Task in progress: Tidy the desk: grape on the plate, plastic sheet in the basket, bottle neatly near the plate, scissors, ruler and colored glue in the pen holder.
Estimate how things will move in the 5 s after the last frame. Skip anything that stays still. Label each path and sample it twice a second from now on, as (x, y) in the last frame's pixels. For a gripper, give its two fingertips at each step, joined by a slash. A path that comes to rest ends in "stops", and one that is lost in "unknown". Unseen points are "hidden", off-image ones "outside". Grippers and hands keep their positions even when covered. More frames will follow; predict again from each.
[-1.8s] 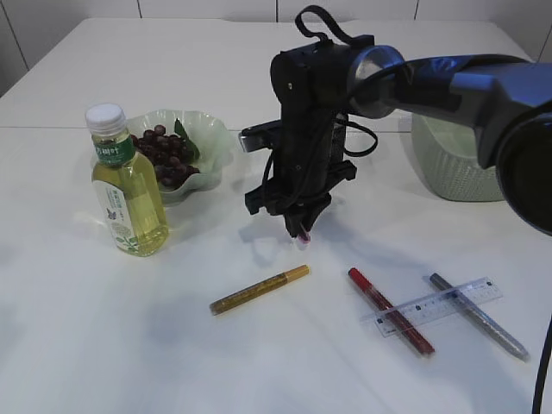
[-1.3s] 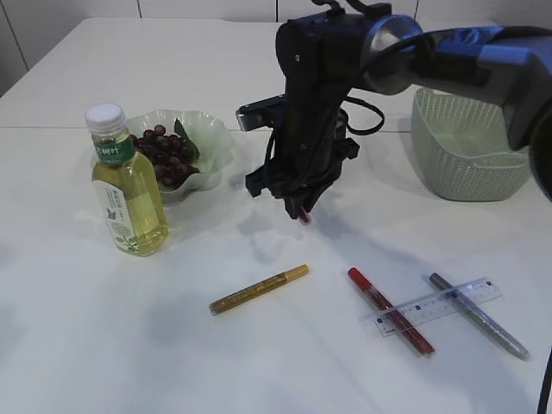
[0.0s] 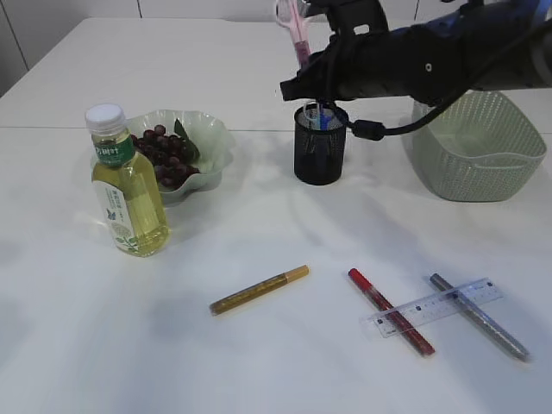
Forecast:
pink scissors: (299, 36) (305, 43) (315, 56) (327, 68) (326, 73) (325, 79) (324, 82) stops
robot's right gripper: (303, 81)/(313, 77) (303, 83)/(312, 80) (320, 90)/(329, 87) (323, 101)/(332, 99) (323, 102)/(332, 99) (321, 113)/(329, 111) stops

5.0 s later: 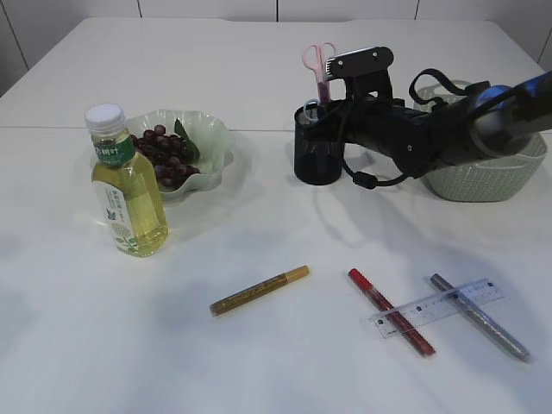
pink scissors: (323, 83) (320, 108) (316, 133) (316, 139) stops
robot's right gripper: (320, 113)/(330, 110) (319, 114)/(331, 110) (319, 114)/(331, 110) (323, 85)/(337, 80) (366, 101)/(383, 97) (424, 161)/(445, 160) (417, 162)/(466, 169) (439, 202)/(493, 218) (393, 270)/(440, 291) (397, 277)/(442, 297) (406, 261)/(448, 276)

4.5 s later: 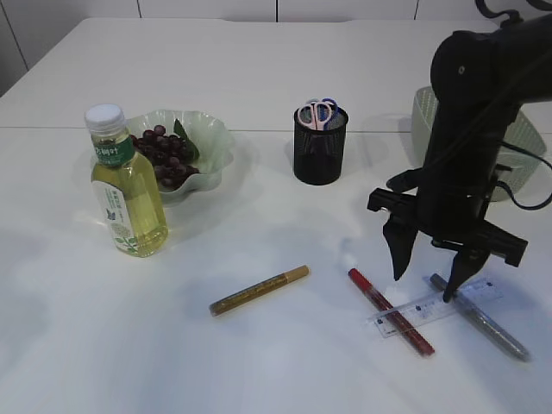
robot's right gripper: (397, 278)/(443, 298) (406, 261)/(448, 277) (410, 264)/(440, 274) (445, 292)/(475, 308) (461, 289)/(488, 308) (478, 285)/(505, 302) (440, 270)/(465, 291) (431, 285)/(455, 306) (426, 286)/(453, 310) (421, 294)/(451, 321) (418, 287)/(447, 315)

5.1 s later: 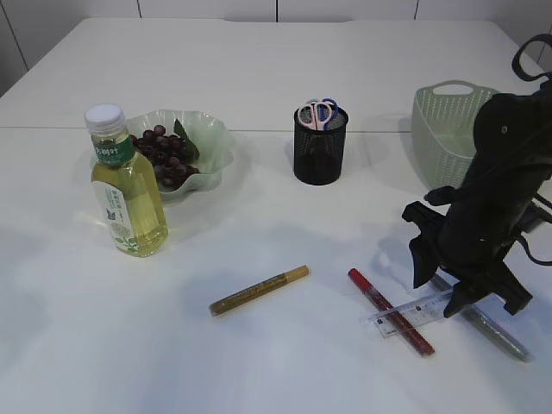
robot's right gripper: (418, 287)/(447, 315) (420, 291)/(450, 319) (422, 296)/(453, 323) (421, 286)/(450, 313) (417, 284)/(451, 316) (416, 284)/(451, 317) (414, 291)/(449, 323) (414, 297)/(449, 329) (415, 296)/(448, 327) (420, 301)/(442, 321) (420, 303)/(443, 321)

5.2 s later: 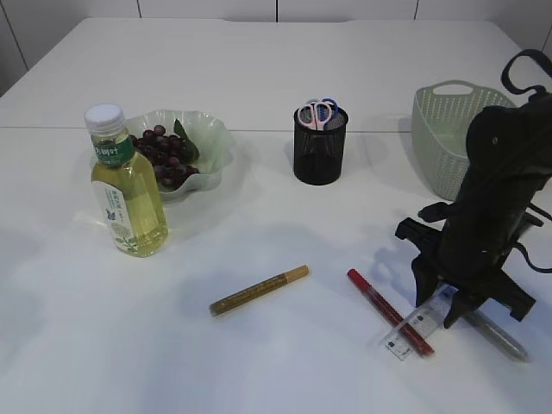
clear plastic ruler: (436, 308) (431, 292) (455, 319) (454, 316) (431, 237) (410, 118) (370, 52) (334, 51) (321, 75) (320, 83) (315, 100)
robot's right gripper: (421, 307)/(445, 325) (415, 288)/(442, 301) (435, 322)/(463, 322) (435, 324)/(458, 319) (414, 241)/(436, 235) (388, 126)/(409, 119) (365, 48)/(387, 43) (317, 46)/(337, 41) (308, 70)/(327, 66) (307, 79)/(326, 75) (307, 79)/(326, 75)

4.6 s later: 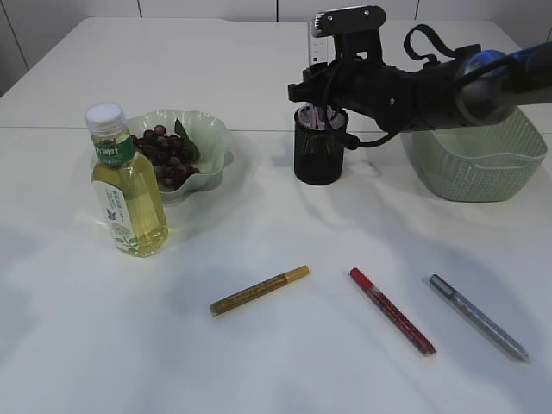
clear plastic ruler: (320, 84) (315, 103) (310, 123) (309, 129) stops
robot's right gripper: (307, 79)/(326, 75) (307, 80)/(326, 76) (304, 82)/(330, 76) (316, 37)/(347, 33) (397, 135)/(429, 122) (425, 172)/(458, 157) (498, 278)/(529, 255) (472, 273)/(500, 250) (455, 291)/(476, 267) (467, 314)/(488, 296) (469, 333)/(488, 313)

